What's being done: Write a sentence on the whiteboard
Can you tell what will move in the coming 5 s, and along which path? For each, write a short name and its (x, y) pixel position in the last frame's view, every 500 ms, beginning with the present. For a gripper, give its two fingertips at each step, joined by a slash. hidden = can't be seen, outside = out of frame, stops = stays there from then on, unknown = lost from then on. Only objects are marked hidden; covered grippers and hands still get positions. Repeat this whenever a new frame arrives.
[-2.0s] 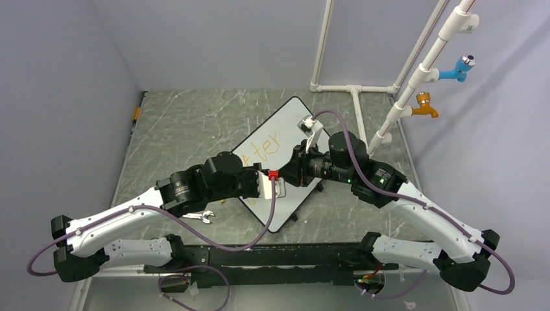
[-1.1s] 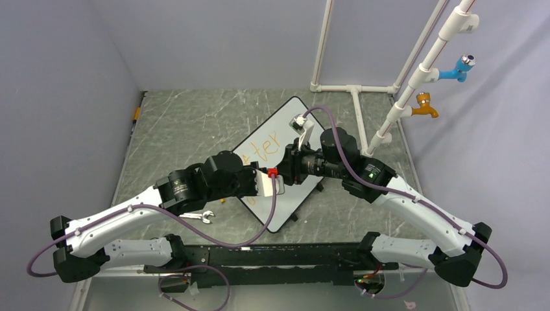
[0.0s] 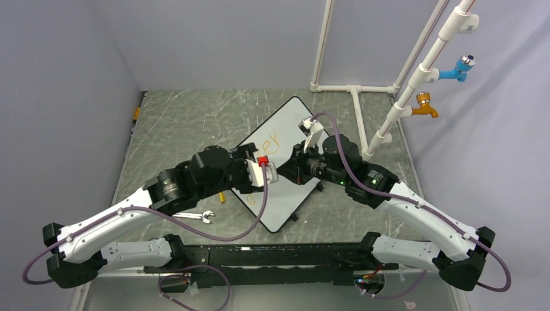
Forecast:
white marker: (283, 170) (286, 171) (287, 176) (287, 177) (288, 179) (284, 185) (272, 191) (267, 187) (263, 187) (262, 188) (263, 192)
robot's left gripper: (258, 150)/(265, 173) (233, 127)/(248, 143) (237, 135)/(244, 139) (242, 142)/(246, 143) (248, 146)/(248, 146) (254, 139)/(254, 139) stops
robot's right gripper: (278, 169)/(279, 168) (284, 170)/(285, 170) (285, 174)/(286, 174) (285, 175)/(286, 174) (286, 176)/(287, 175) (283, 182)/(284, 181) (269, 191)/(270, 189) (263, 186)/(264, 185) (258, 185)/(260, 184) (255, 188)/(257, 187) (258, 194)/(260, 193)

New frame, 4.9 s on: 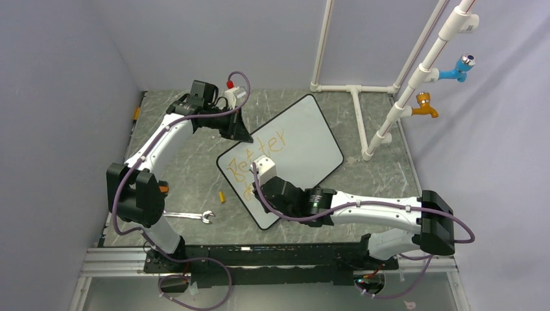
white marker: (263, 192) (262, 191) (260, 187) (262, 190) (264, 191) (266, 185) (261, 185) (260, 185) (264, 189) (261, 185) (257, 182)
robot's right gripper: (257, 193)/(258, 192) (261, 192)/(263, 191) (257, 185)/(259, 184) (259, 188)/(260, 187) (263, 192)/(264, 191) (262, 183)/(264, 181) (258, 183)/(260, 181) (258, 184)/(260, 182) (262, 189)/(264, 188) (263, 185)/(265, 184) (260, 180)/(262, 179)

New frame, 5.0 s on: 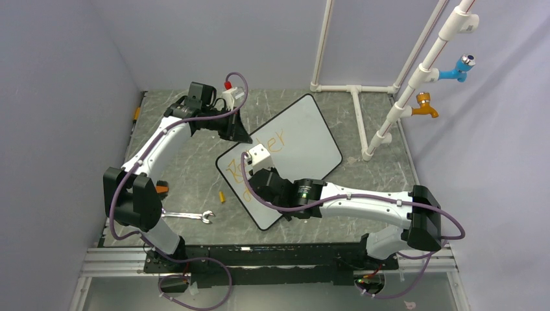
white marker: (257, 181) (257, 187) (258, 193) (259, 188) (266, 182) (273, 176) (270, 175) (267, 174) (267, 175) (268, 174) (273, 174)
robot's right gripper: (260, 180)/(262, 179) (264, 188)/(265, 186) (261, 199)/(263, 198) (257, 189)/(258, 188) (271, 173)/(273, 172) (269, 174)/(271, 173) (267, 172)/(268, 171) (263, 173)/(265, 172) (262, 174)/(264, 173) (264, 172)/(266, 171) (271, 170)/(273, 169)

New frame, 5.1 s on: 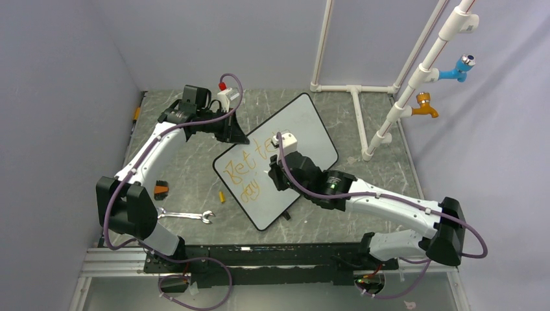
white marker: (274, 174) (272, 175) (271, 176) (269, 178) (270, 182) (275, 184) (279, 187) (273, 189) (275, 180) (286, 171) (294, 168)
robot's right gripper: (271, 172)/(273, 171) (269, 174)/(271, 173) (268, 174)/(269, 174) (265, 177)/(266, 176) (267, 182)/(269, 181) (272, 183)/(274, 182) (275, 187)/(277, 186) (269, 188)/(271, 187) (270, 177)/(272, 176) (283, 167)/(285, 166) (291, 166)/(293, 165)

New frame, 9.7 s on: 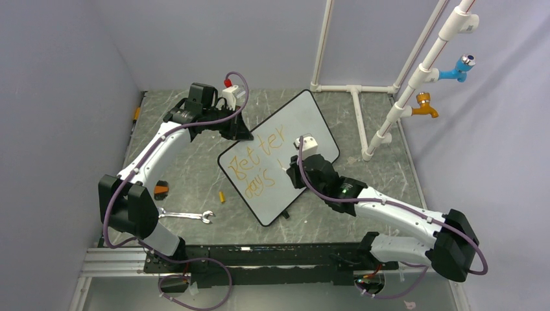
white marker: (291, 172) (291, 170) (288, 163) (290, 161) (295, 164) (297, 166) (297, 160) (299, 157) (301, 154) stops
robot's right gripper: (288, 170)/(290, 170) (288, 169)/(289, 169) (284, 162)/(286, 161) (288, 154)/(290, 154) (292, 164)/(293, 163) (294, 163)/(296, 163) (294, 159)/(296, 158) (295, 156)/(297, 155) (299, 153)/(300, 152) (298, 150)/(299, 149) (294, 150)/(296, 150)

